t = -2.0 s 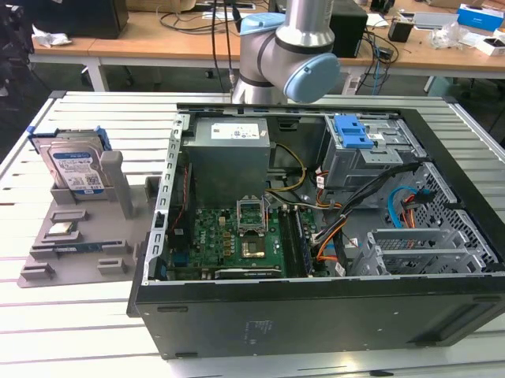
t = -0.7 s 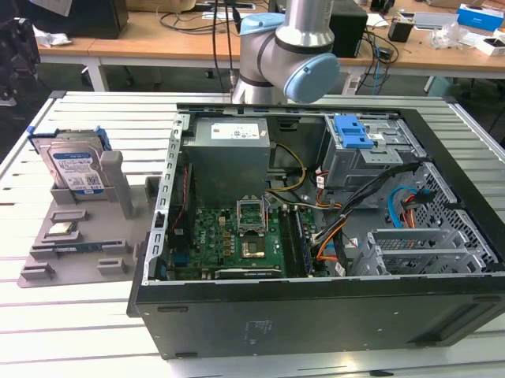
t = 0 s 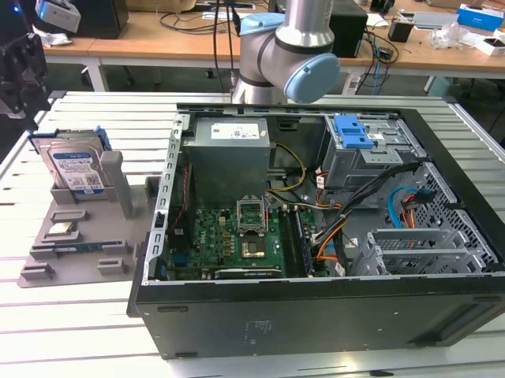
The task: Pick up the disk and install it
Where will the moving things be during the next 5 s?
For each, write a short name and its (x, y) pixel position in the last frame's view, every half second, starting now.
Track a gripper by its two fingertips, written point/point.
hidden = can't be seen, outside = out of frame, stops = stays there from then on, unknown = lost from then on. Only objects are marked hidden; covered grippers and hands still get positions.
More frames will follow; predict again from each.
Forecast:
black two-finger gripper: (32, 130)/(44, 108) (33, 133)/(46, 112) (35, 136)/(48, 116) (36, 139)/(50, 119) (40, 143)/(52, 122) (46, 148)/(58, 127) (54, 154)/(65, 134) (60, 158)/(69, 138) (63, 162)/(73, 142) (65, 163)/(74, 144) (66, 161)/(71, 150)

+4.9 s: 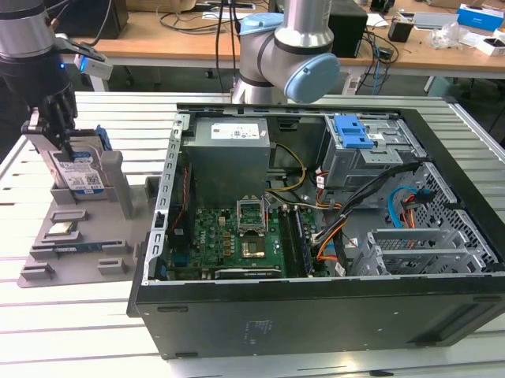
hard disk in blue caddy: (79, 164) (79, 163) (79, 162) (78, 161) (78, 160) (77, 158) (76, 157) (75, 155) (74, 153) (73, 150) (72, 147)
black two-finger gripper: (65, 161)/(71, 150) (66, 161)/(71, 150) (66, 160)/(71, 150) (65, 160)/(71, 149) (64, 159)/(70, 148) (63, 156)/(69, 146) (62, 154)/(68, 144) (61, 152)/(67, 142) (60, 149)/(66, 139) (59, 146)/(64, 136) (57, 143)/(63, 133)

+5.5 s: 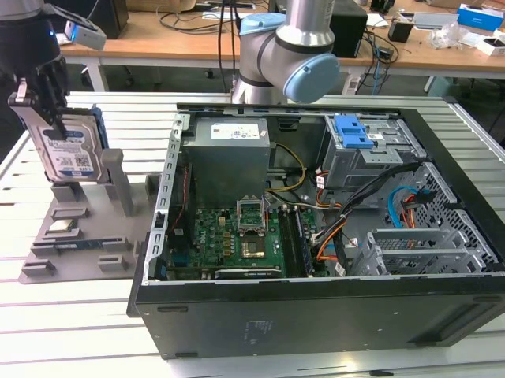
hard disk in blue caddy: (71, 145) (69, 141) (68, 138) (66, 135) (65, 132) (64, 129) (63, 127) (61, 123) (59, 117) (58, 114) (55, 106)
black two-finger gripper: (56, 140)/(62, 130) (54, 136)/(60, 126) (53, 133)/(58, 123) (51, 129)/(57, 119) (50, 126)/(56, 116) (49, 123)/(54, 113) (47, 120)/(53, 109) (46, 115)/(51, 106) (43, 109)/(49, 100) (41, 105)/(47, 96) (38, 96)/(44, 88)

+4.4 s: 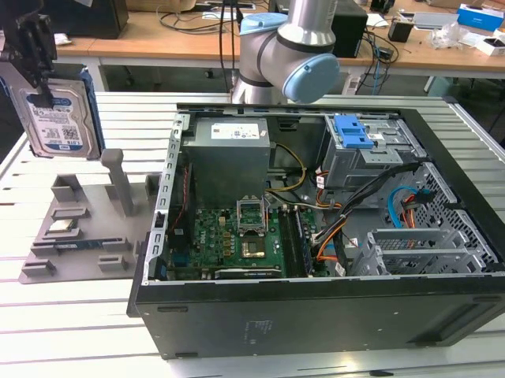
hard disk in blue caddy: (58, 115) (55, 108) (52, 100) (49, 93) (46, 86) (43, 79) (39, 69) (35, 58) (31, 49) (29, 42) (28, 39)
black two-finger gripper: (42, 107)/(48, 98) (38, 98)/(45, 89) (35, 90)/(41, 81) (31, 82)/(38, 73) (28, 74)/(34, 65) (24, 66)/(31, 57) (20, 56)/(27, 48) (14, 44)/(22, 36) (10, 33)/(18, 26) (6, 25)/(14, 18) (6, 22)/(13, 16)

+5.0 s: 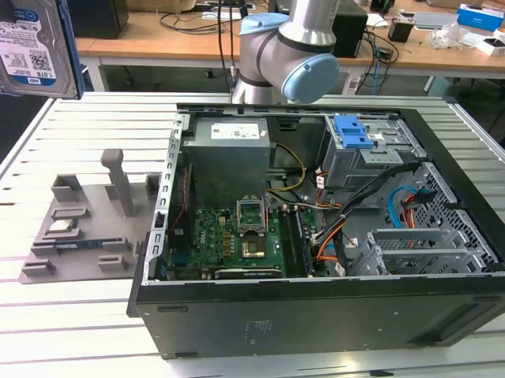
hard disk in blue caddy: (28, 39) (38, 40) (63, 41) (83, 41) (99, 42) (116, 42) (131, 43) (146, 43) (160, 43) (174, 43) (196, 44)
black two-finger gripper: (6, 22)/(13, 16) (17, 22)/(25, 16) (46, 23)/(53, 16) (68, 24)/(74, 17) (86, 24)/(92, 17) (104, 25)/(109, 18) (121, 25)/(125, 18) (137, 26)/(140, 19) (152, 26)/(155, 19) (167, 27)/(170, 20) (191, 27)/(192, 20)

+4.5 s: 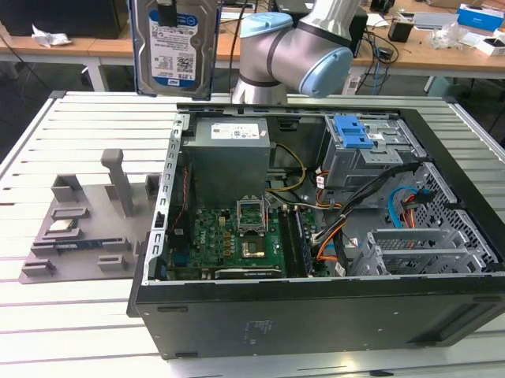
hard disk in blue caddy: (174, 43) (196, 44) (219, 44) (241, 45) (245, 43) (247, 45) (248, 50) (248, 55) (249, 60) (250, 65) (251, 70)
black two-finger gripper: (167, 27)/(170, 20) (191, 27)/(192, 20) (214, 28)/(215, 21) (238, 28)/(238, 21) (242, 28)/(242, 21) (244, 31)/(244, 24) (245, 36)/(245, 28) (246, 40)/(245, 32) (246, 45)/(246, 37) (247, 50)/(246, 42) (248, 57)/(247, 47)

